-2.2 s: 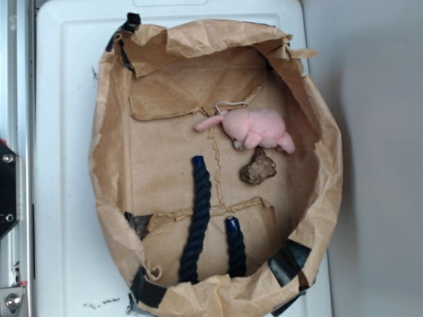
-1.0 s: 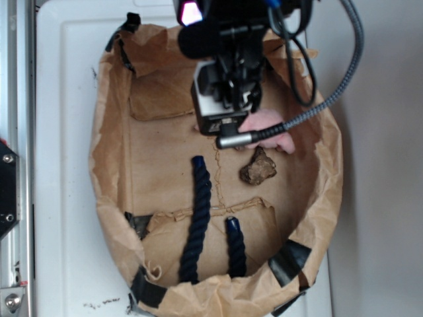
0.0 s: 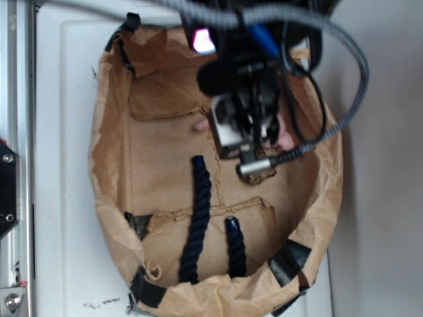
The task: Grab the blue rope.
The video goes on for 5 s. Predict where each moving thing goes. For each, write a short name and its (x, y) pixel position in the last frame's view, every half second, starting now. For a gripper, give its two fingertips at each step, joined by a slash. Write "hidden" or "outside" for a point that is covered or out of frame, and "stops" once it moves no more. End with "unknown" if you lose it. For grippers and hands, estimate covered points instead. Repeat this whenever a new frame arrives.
black robot gripper: (230, 69)/(278, 61) (229, 131)/(273, 118) (223, 151)/(266, 136) (204, 174)/(246, 157) (190, 209)/(230, 188) (196, 228)/(235, 206) (156, 257)/(193, 234) (137, 270)/(173, 248) (161, 252)/(198, 230) (191, 229)/(229, 208) (209, 218)/(247, 197)

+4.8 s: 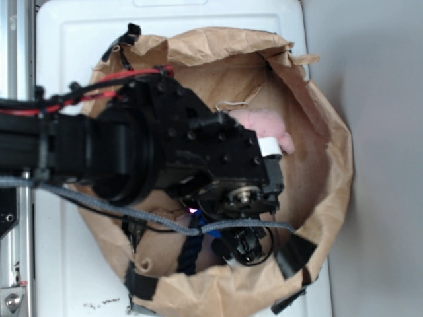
dark blue rope: (208, 238) (208, 238) (208, 238) (205, 237) (202, 238) (192, 248) stops
black robot gripper: (209, 215)/(247, 194) (209, 222)/(246, 201) (190, 238)/(228, 218) (164, 252)/(200, 233) (157, 254)/(194, 234) (104, 284)/(147, 254) (96, 284)/(140, 254) (103, 270)/(147, 241) (125, 235)/(170, 207) (144, 218)/(188, 190) (168, 214)/(209, 188)

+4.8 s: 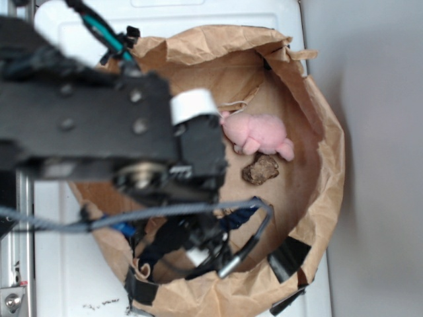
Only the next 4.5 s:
dark blue rope: (192, 248) (192, 248) (192, 248) (192, 248) (192, 248) (192, 248) (192, 248) (192, 247) (192, 243) (193, 239)
black robot gripper: (159, 211)/(202, 185) (182, 218)/(221, 193) (205, 225)/(240, 200) (216, 231)/(249, 206) (219, 237)/(250, 211) (223, 241)/(252, 215) (229, 239)/(250, 217) (234, 229)/(245, 217) (231, 213)/(243, 201) (228, 200)/(241, 189)

